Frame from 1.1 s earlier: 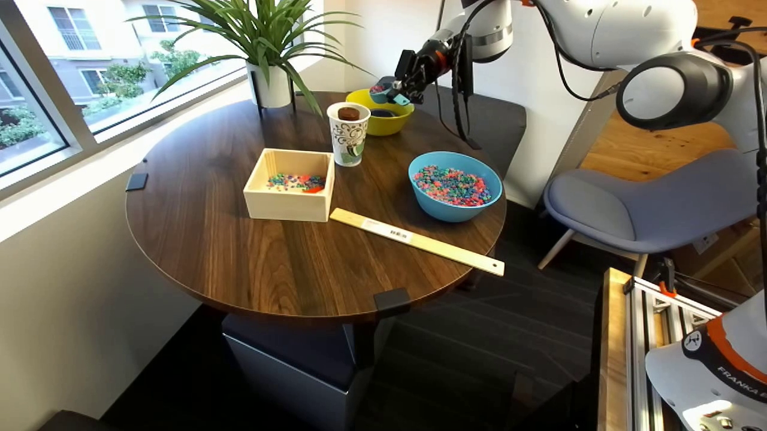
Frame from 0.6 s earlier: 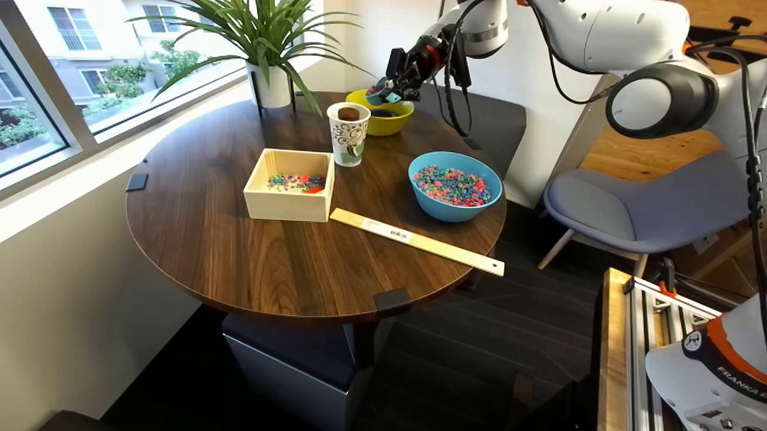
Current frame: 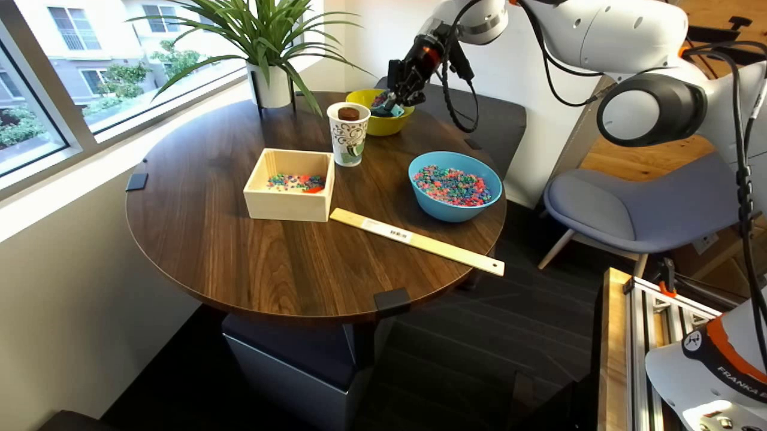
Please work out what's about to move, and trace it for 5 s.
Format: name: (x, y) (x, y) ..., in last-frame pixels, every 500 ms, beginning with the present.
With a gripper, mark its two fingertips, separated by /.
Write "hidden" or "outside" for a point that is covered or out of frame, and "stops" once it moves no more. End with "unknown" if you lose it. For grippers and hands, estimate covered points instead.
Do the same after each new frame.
blue measuring scoop: (386, 107) (395, 104) (404, 102) (405, 99) (406, 90) (403, 73) (401, 58) (401, 67) (403, 79) (405, 91) (409, 103)
gripper: (390, 116)/(388, 114) (398, 119)/(396, 118) (411, 114)/(409, 114) (415, 114)/(413, 114) (417, 103)/(415, 104) (414, 88)/(412, 89) (413, 73)/(411, 75) (412, 72)/(411, 74) (408, 93)/(406, 94) (414, 108)/(413, 108) (415, 114)/(413, 114)

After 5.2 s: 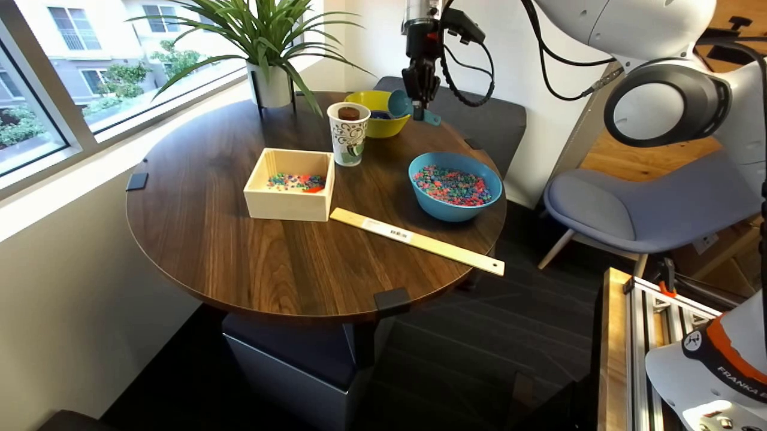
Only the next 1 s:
blue measuring scoop: (411, 108) (409, 101) (390, 97)
gripper: (421, 122)/(420, 122) (418, 115)/(416, 115) (395, 113)/(393, 112)

